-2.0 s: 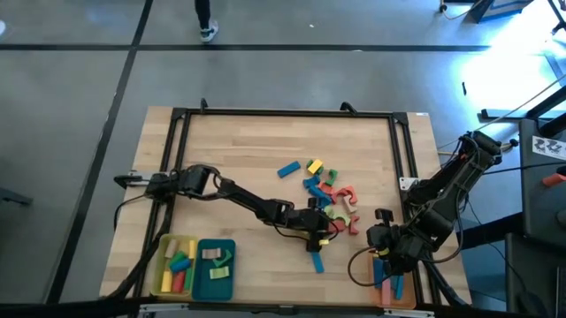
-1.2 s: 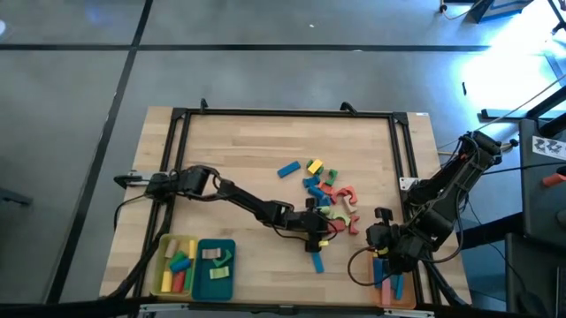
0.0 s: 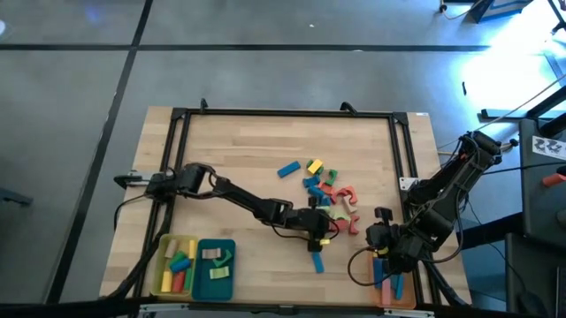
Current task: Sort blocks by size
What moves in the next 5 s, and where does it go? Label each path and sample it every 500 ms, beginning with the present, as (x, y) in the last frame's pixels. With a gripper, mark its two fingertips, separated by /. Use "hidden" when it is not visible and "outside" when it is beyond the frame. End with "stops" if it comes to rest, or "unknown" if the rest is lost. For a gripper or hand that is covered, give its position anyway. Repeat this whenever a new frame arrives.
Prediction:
red arch block: (338, 225) (316, 223) (268, 238) (223, 255) (215, 258) stops
robot's left gripper: (335, 222)/(335, 229) (323, 216)/(323, 224) (265, 230)/(266, 238) (215, 253)/(218, 261) (206, 259)/(211, 266) (209, 258)/(213, 265) (203, 252)/(208, 259) (202, 250)/(207, 259) (211, 239)/(216, 252) (229, 214)/(233, 227) (240, 205)/(242, 219)
robot's right gripper: (368, 250)/(367, 240) (367, 250)/(366, 241) (362, 247)/(362, 237) (357, 247)/(356, 238) (353, 243)/(353, 233) (353, 243)/(354, 233) (352, 245)/(352, 235) (352, 245)/(352, 235) (343, 232)/(344, 224) (330, 216)/(332, 208) (325, 217)/(327, 209)

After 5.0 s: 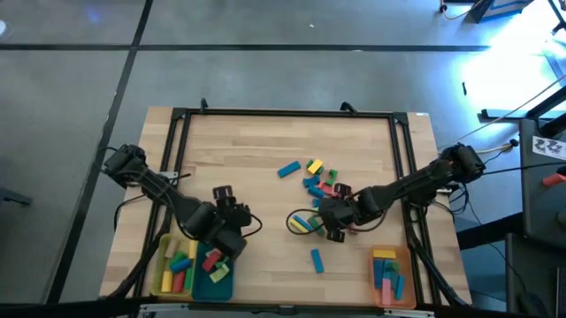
robot's left gripper: (240, 205)/(242, 219) (251, 196)/(253, 209) (252, 195)/(254, 209) (253, 197)/(255, 210) (254, 197)/(255, 211) (248, 196)/(251, 210) (248, 197)/(250, 211) (247, 196)/(249, 210) (253, 200)/(257, 213) (262, 216)/(265, 229) (279, 208)/(281, 220)
robot's right gripper: (325, 217)/(327, 209) (324, 217)/(324, 209) (324, 213)/(324, 206) (323, 213)/(323, 206) (321, 215)/(321, 208) (318, 219)/(318, 211) (319, 221)/(320, 210) (319, 220)/(319, 213) (302, 222)/(301, 213) (296, 221)/(295, 212) (295, 220)/(294, 212)

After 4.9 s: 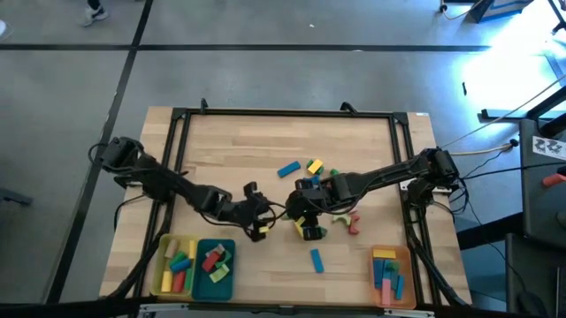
robot's left gripper: (275, 206)/(277, 218) (285, 211)/(285, 224) (288, 207)/(289, 219) (286, 211)/(286, 218) (287, 212)/(287, 220) (287, 211)/(287, 221) (287, 212)/(287, 219) (286, 212)/(286, 220) (249, 216)/(249, 224) (184, 236)/(188, 240) (175, 245)/(181, 251)
robot's right gripper: (295, 221)/(294, 212) (292, 218)/(291, 210) (289, 220)/(289, 211) (290, 220)/(289, 211) (289, 220)/(289, 211) (290, 220)/(289, 211) (290, 220)/(289, 211) (292, 222)/(291, 208) (319, 216)/(316, 202) (318, 217)/(316, 202) (312, 217)/(311, 203)

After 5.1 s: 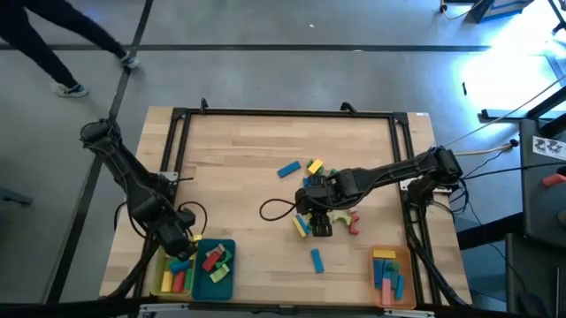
light green arch block: (341, 220) hidden hidden hidden hidden hidden hidden (302, 229) (294, 228) (287, 228) (284, 227)
robot's left gripper: (175, 245)/(182, 252) (186, 243)/(192, 252) (226, 215)/(230, 223) (235, 202)/(241, 210) (237, 205)/(243, 214) (237, 206)/(243, 214) (237, 206)/(243, 214) (247, 206)/(251, 216) (272, 220)/(273, 233) (285, 217)/(286, 230) (285, 219)/(287, 231)
robot's right gripper: (310, 218)/(309, 204) (323, 227)/(324, 213) (346, 225)/(348, 211) (349, 218)/(350, 205) (344, 222)/(346, 209) (343, 223)/(345, 211) (344, 219)/(345, 217) (318, 227)/(318, 223) (292, 227)/(292, 223) (288, 227)/(288, 223) (287, 226)/(287, 222)

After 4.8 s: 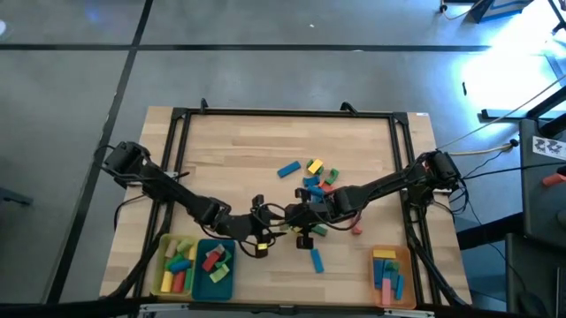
light green arch block: (285, 227) (283, 227) (282, 227) (271, 233) (241, 255) (224, 259) (222, 255) (224, 250) stops
robot's left gripper: (285, 220)/(287, 232) (286, 217)/(288, 229) (286, 219)/(288, 226) (282, 218)/(283, 226) (252, 240)/(251, 248) (216, 255)/(217, 261) (214, 251)/(216, 258) (215, 248)/(219, 256) (226, 245)/(228, 255) (257, 197)/(261, 207) (285, 181)/(288, 192)
robot's right gripper: (287, 225)/(287, 221) (286, 226)/(286, 222) (286, 226)/(286, 222) (284, 228)/(284, 219) (297, 226)/(296, 215) (299, 225)/(298, 214) (299, 225)/(299, 214) (300, 225)/(300, 214) (318, 221)/(317, 210) (341, 201)/(343, 191) (349, 216)/(354, 209)

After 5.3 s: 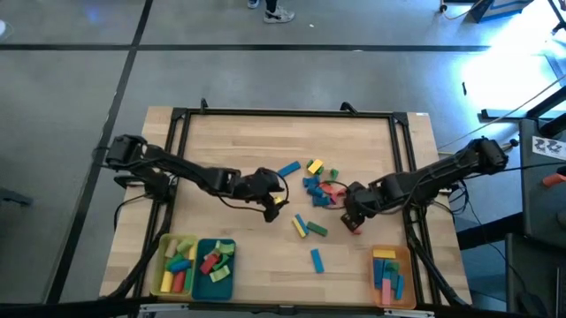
red arch block: (356, 225) hidden hidden hidden hidden hidden (313, 232) (266, 231) (228, 248) (218, 254) (222, 263)
robot's left gripper: (285, 191)/(288, 201) (287, 195)/(290, 206) (286, 202)/(289, 213) (286, 205)/(288, 216) (286, 205)/(288, 216) (286, 205)/(288, 217) (274, 195)/(276, 208) (251, 171)/(255, 183) (247, 167)/(251, 179) stops
robot's right gripper: (351, 219)/(358, 214) (353, 226)/(361, 222) (347, 228)/(355, 224) (349, 227)/(357, 223) (350, 227)/(359, 223) (352, 227)/(354, 226) (329, 235)/(331, 234) (261, 238)/(261, 235) (224, 256)/(224, 253) (219, 260)/(219, 254) (226, 267)/(223, 256)

